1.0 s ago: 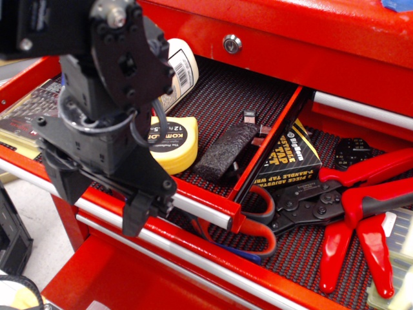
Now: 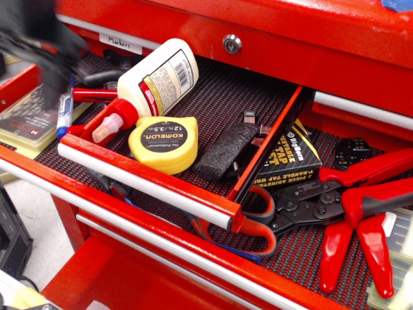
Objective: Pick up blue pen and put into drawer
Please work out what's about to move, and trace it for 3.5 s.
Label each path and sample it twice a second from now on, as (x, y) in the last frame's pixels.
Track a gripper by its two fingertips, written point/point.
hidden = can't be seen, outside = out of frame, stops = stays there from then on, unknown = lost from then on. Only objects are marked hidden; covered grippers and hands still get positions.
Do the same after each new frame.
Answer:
blue marker pen: (65, 103) (65, 103) (65, 103) (65, 103) (64, 107) (51, 93) (70, 33) (159, 50)
red-handled pliers: (102, 111) (102, 111) (102, 111) (103, 109) (107, 99) stops
black robot gripper: (0, 79)/(51, 107) (11, 60)/(53, 70) (30, 62)/(79, 68) (51, 90)/(93, 98) (56, 99)/(90, 105) (50, 84)/(72, 90) (68, 24)/(94, 32) (154, 44)/(181, 53)

